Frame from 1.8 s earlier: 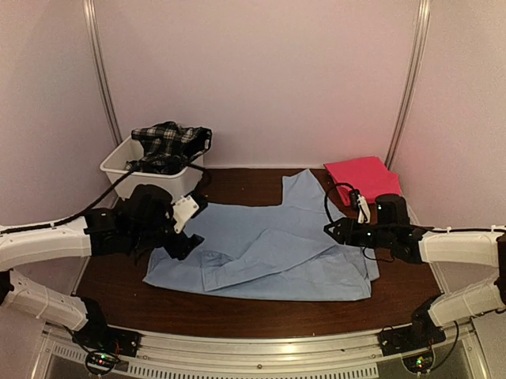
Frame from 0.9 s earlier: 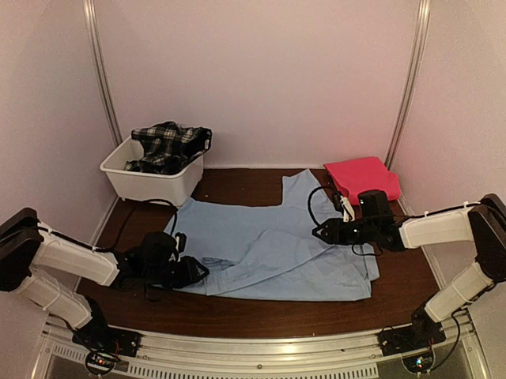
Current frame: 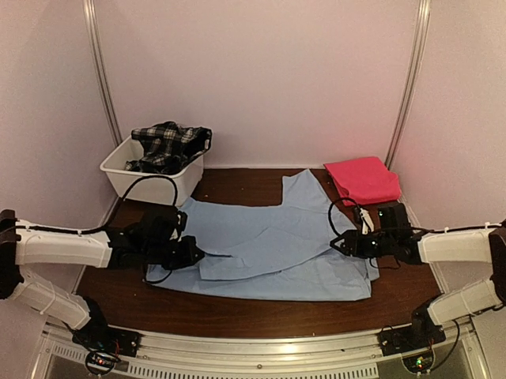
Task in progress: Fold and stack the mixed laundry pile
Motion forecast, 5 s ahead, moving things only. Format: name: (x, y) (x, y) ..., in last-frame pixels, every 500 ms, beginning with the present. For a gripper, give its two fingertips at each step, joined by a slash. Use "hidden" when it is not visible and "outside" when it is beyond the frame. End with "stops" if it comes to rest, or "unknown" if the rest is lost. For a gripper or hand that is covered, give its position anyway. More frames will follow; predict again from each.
light blue long-sleeved shirt: (268, 247) (268, 247) (268, 247) (268, 247) (268, 247) (268, 247) (268, 247) (268, 247) (268, 247) (268, 249) (269, 261)
robot's left gripper: (202, 254)/(202, 254) (171, 252)/(171, 252) (165, 247)/(170, 246) (163, 233)/(179, 233) (170, 233)/(186, 232) (170, 234)/(187, 234) (170, 234)/(187, 234) (170, 237)/(188, 237) (182, 239)/(200, 241) (188, 256)/(203, 256) (193, 282)/(211, 284)
robot's right gripper: (331, 244)/(340, 246) (333, 250)/(345, 253) (334, 250)/(343, 252) (318, 251)/(324, 251) (315, 251)/(326, 247) (306, 267)/(316, 259) (314, 268)/(315, 267) (326, 260)/(331, 256) (315, 240)/(324, 236) (305, 270)/(313, 267) (313, 289)/(321, 288)

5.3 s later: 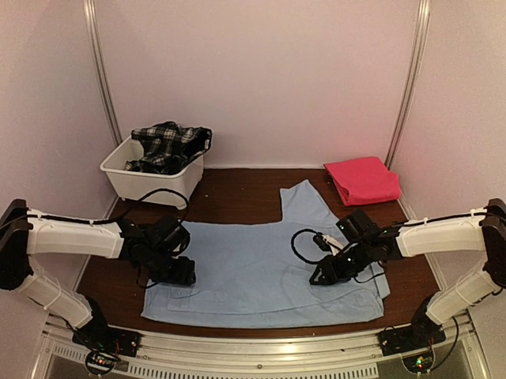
robot's left gripper: (174, 278)/(195, 279) (175, 271)/(194, 269) (161, 231)/(183, 226) (164, 226)/(186, 221) (166, 219)/(187, 214) (164, 220)/(179, 216) (171, 223)/(183, 221) (183, 223)/(184, 223) (179, 214)/(179, 214) stops
robot's right gripper: (310, 283)/(319, 282) (308, 285)/(316, 284) (324, 211)/(333, 214) (323, 210)/(332, 212) (313, 203)/(321, 204) (314, 185)/(315, 185) (314, 186)/(314, 186) (314, 186)/(314, 186) (293, 200)/(296, 200) (291, 210)/(291, 210) (315, 196)/(316, 196)

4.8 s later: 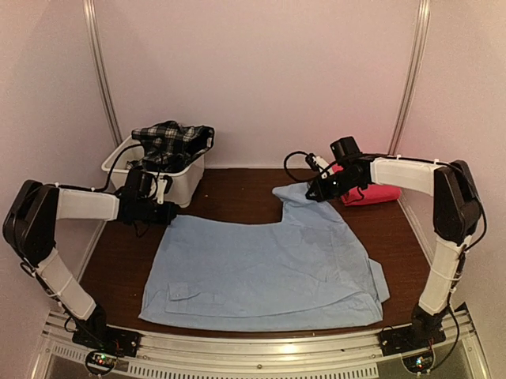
light blue long-sleeved shirt: (266, 268) (261, 274) (257, 280) (264, 293) (264, 293) (272, 281) (270, 276) stops
robot's left gripper: (176, 215)/(176, 215) (167, 216)/(167, 216) (152, 229)/(152, 229) (135, 212)/(146, 214) (170, 253)/(176, 253) (190, 247)/(193, 246) (190, 230)/(192, 230) (188, 225)/(191, 225) (189, 212)/(193, 212) (190, 212)/(193, 211) (188, 208)/(192, 207)
robot's right gripper: (307, 197)/(307, 197) (324, 208)/(324, 208) (330, 240)/(330, 240) (332, 278)/(332, 278) (327, 279)/(328, 279) (334, 254)/(334, 254) (323, 236)/(324, 236) (324, 264)/(339, 266) (335, 231)/(349, 236) (331, 228)/(334, 229) (319, 214)/(319, 214)

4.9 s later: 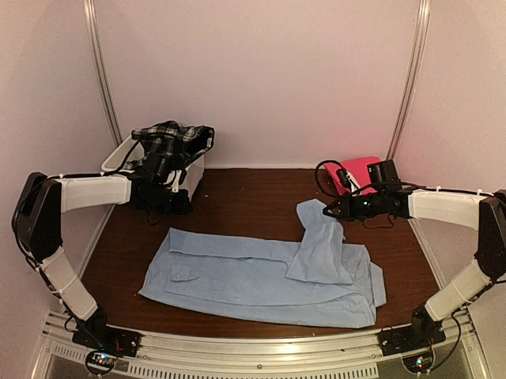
light blue long-sleeved shirt: (270, 274) (266, 279) (266, 280) (264, 271) (261, 257) stops
robot's left gripper: (189, 209)/(192, 209) (180, 204)/(187, 205) (207, 232)/(214, 235) (207, 248)/(214, 251) (198, 226)/(204, 227) (244, 206)/(250, 209) (275, 215)/(281, 218) (267, 206)/(273, 211) (262, 199)/(269, 205) (255, 197)/(265, 204) (256, 192)/(265, 200)
robot's right gripper: (323, 212)/(324, 212) (298, 282)/(300, 279) (306, 255)/(317, 249) (318, 259)/(335, 263) (310, 216)/(321, 221) (304, 264)/(310, 264) (316, 249)/(326, 249) (312, 247)/(321, 249) (312, 244)/(324, 247) (310, 250)/(320, 254) (306, 237)/(307, 237)

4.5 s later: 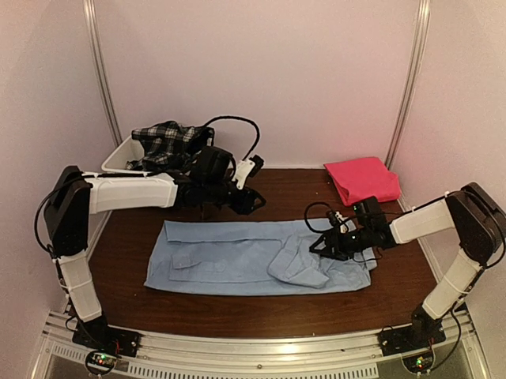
robot's left gripper: (255, 196)/(265, 203) (256, 192)/(266, 200) (262, 214)/(267, 233) (274, 236)/(275, 259) (274, 246)/(274, 250) (288, 253)/(288, 254) (315, 223)/(315, 223) (296, 245)/(297, 245) (220, 227)/(220, 227) (195, 234)/(195, 234) (176, 232)/(191, 234)
robot's right gripper: (310, 249)/(319, 254) (306, 237)/(306, 237) (295, 243)/(295, 243) (290, 247)/(290, 247) (289, 248)/(289, 248) (314, 215)/(318, 200) (327, 183)/(339, 179) (322, 189)/(332, 187) (319, 201)/(329, 201) (316, 214)/(325, 215) (308, 230)/(317, 230)

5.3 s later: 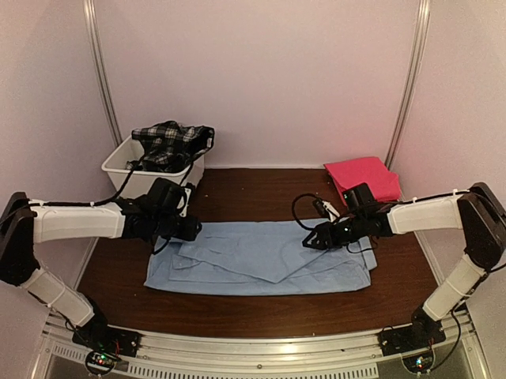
light blue long-sleeved shirt: (261, 257) (244, 245) (244, 241) (244, 242) (255, 245) (268, 247) (268, 247) (276, 242) (279, 240) stops
robot's left gripper: (189, 225)/(201, 227) (186, 245)/(197, 247) (201, 258)/(209, 261) (207, 239)/(214, 243) (230, 271)/(234, 275) (246, 268)/(254, 275) (225, 247)/(235, 252) (237, 242)/(247, 246) (231, 233)/(241, 236) (224, 289)/(233, 291) (236, 299)/(242, 299)
robot's right gripper: (303, 244)/(312, 244) (295, 241)/(303, 240) (275, 204)/(284, 202) (285, 204)/(295, 202) (279, 219)/(288, 218) (286, 211)/(297, 210) (284, 219)/(292, 218) (294, 225)/(302, 226) (304, 213)/(313, 214) (324, 270)/(332, 272) (321, 294)/(329, 298)

